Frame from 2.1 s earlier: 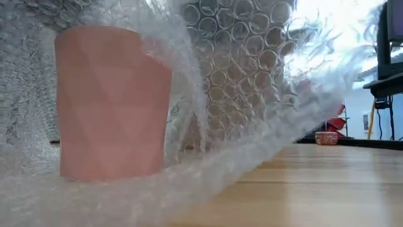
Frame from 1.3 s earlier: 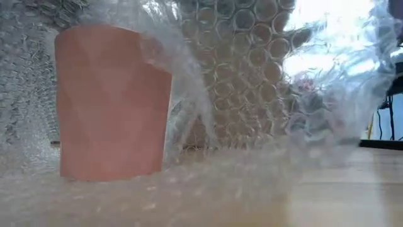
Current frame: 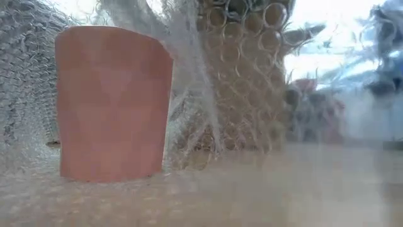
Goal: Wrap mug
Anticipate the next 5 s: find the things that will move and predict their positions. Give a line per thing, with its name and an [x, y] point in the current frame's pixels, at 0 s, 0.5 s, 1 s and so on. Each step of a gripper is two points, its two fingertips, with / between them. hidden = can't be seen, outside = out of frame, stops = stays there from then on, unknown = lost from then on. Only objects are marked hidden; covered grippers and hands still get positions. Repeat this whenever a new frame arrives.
pink faceted mug: [112, 103] [111, 98] [115, 105] [116, 105] [118, 105] [118, 105] [120, 105] [126, 106] [122, 106] [118, 107] [112, 108]
clear bubble wrap sheet: [198, 113] [151, 98] [176, 110] [161, 115] [145, 120] [135, 123] [137, 122] [137, 117] [113, 106] [102, 101] [98, 101]
right gripper: outside outside outside outside outside [123, 41]/[117, 32] [117, 39]/[111, 30] [120, 32]/[113, 22] outside outside outside

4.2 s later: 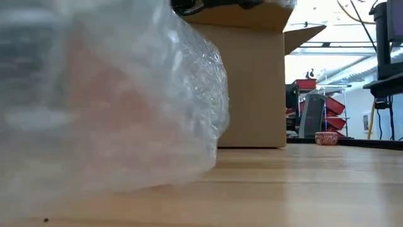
pink faceted mug: [121, 106] [116, 107] [110, 108] [105, 109] [103, 108] [108, 106] [110, 106] [124, 106] [176, 113] [205, 112] [203, 113]
clear bubble wrap sheet: [104, 101] [100, 101] [96, 101] [94, 101] [98, 98] [104, 94] [105, 96] [111, 98] [128, 97] [134, 98] [129, 108]
left gripper: outside outside outside outside outside outside outside outside outside [110, 95]/[89, 89] [135, 136]/[116, 130]
right gripper: outside outside [164, 73]/[179, 47] [160, 76]/[179, 47] [157, 85]/[181, 55] [157, 96]/[183, 67] [155, 97]/[182, 67] [155, 97]/[183, 67] [179, 95]/[201, 67] [213, 72]/[222, 59] [211, 140]/[217, 117]

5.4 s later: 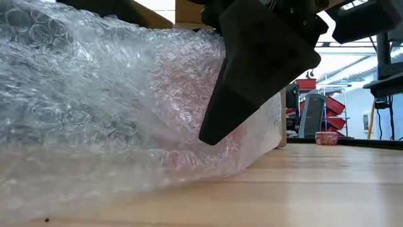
pink faceted mug: [202, 113] [201, 113] [204, 113] [205, 113] [205, 114] [205, 115] [206, 116] [210, 117] stops
clear bubble wrap sheet: [129, 108] [127, 107] [133, 101] [142, 93] [156, 84] [162, 85] [162, 87] [170, 87] [154, 95] [142, 100] [155, 96]
left gripper: [133, 137]/[115, 131] [129, 134]/[113, 126] [142, 79]/[129, 73] [147, 29]/[134, 27] [148, 21]/[133, 24] [161, 30]/[149, 33] [164, 38]/[151, 41] [161, 44]/[148, 47] [151, 41]/[139, 44] [148, 25]/[135, 28] [155, 36]/[144, 38]
right gripper: [207, 142]/[214, 119] [201, 143]/[211, 119] [210, 105]/[217, 85] [211, 19]/[220, 13] outside [248, 38]/[241, 33] [242, 25]/[233, 22] [242, 19]/[233, 16] [238, 14]/[230, 11] outside outside

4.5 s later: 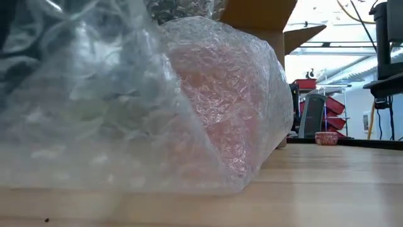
pink faceted mug: [212, 117] [212, 118] [213, 119] [213, 120] [215, 120] [217, 120] [218, 120] stops
clear bubble wrap sheet: [142, 100] [155, 96] [167, 92] [176, 89] [179, 88] [181, 87] [183, 87] [184, 87] [185, 87] [184, 87] [187, 89]
left gripper: [148, 25]/[135, 28] [155, 36]/[144, 38] [163, 47]/[152, 48] [167, 53]/[158, 53] [168, 52]/[159, 52] [169, 50]/[159, 50] [170, 50]/[161, 50] [172, 50]/[162, 50] [173, 50]/[164, 50] stops
right gripper: outside outside outside [242, 128]/[239, 110] [247, 100]/[241, 85] [252, 71]/[242, 60] [253, 57]/[244, 48] [254, 43]/[245, 35] [253, 25]/[243, 20] [250, 13]/[240, 9] [256, 47]/[246, 40]

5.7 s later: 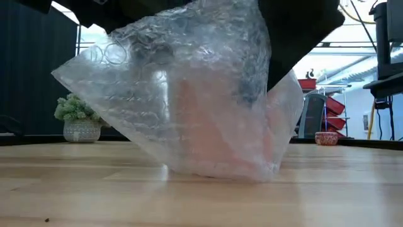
pink faceted mug: [223, 122] [221, 121] [222, 121] [224, 121] [226, 119] [220, 112] [211, 106] [208, 107] [203, 110] [189, 118] [186, 120]
clear bubble wrap sheet: [188, 92] [186, 87] [181, 88] [184, 88] [186, 88] [188, 88] [189, 87] [185, 88] [177, 92] [164, 97] [162, 98]
left gripper: [173, 60]/[164, 60] [173, 54]/[164, 54] [171, 54]/[162, 54] [171, 48]/[161, 48] [168, 41]/[158, 41] [154, 35]/[146, 33] [142, 34]/[135, 30] [139, 31]/[133, 28] [131, 30]/[125, 27] [119, 16]/[113, 13] [117, 13]/[110, 9]
right gripper: [244, 104]/[239, 88] outside [286, 57]/[268, 50] [292, 62]/[271, 52] [298, 64]/[276, 51] [294, 52]/[273, 39] [283, 41]/[264, 28] outside [269, 36]/[253, 23] [302, 39]/[275, 32] [283, 15]/[265, 9]

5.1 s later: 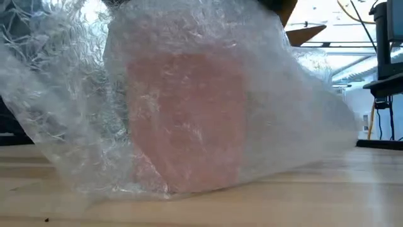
pink faceted mug: [186, 120] [167, 120] [156, 119] [146, 119] [139, 116] [133, 112] [127, 113] [124, 116] stops
clear bubble wrap sheet: [162, 98] [151, 100] [150, 101] [148, 102] [143, 100] [137, 98] [137, 99] [139, 100] [138, 99] stops
left gripper: [117, 13]/[110, 9] [98, 9]/[91, 6] outside outside outside outside outside outside [78, 39]/[62, 35] stops
right gripper: [276, 9]/[261, 3] [247, 54]/[233, 35] [229, 45]/[216, 21] [211, 36]/[200, 8] [204, 65]/[201, 30] [198, 104]/[207, 60] [177, 105]/[188, 66] [160, 98]/[171, 65] [159, 90]/[162, 59] [167, 59]/[153, 41] [173, 25]/[151, 23]

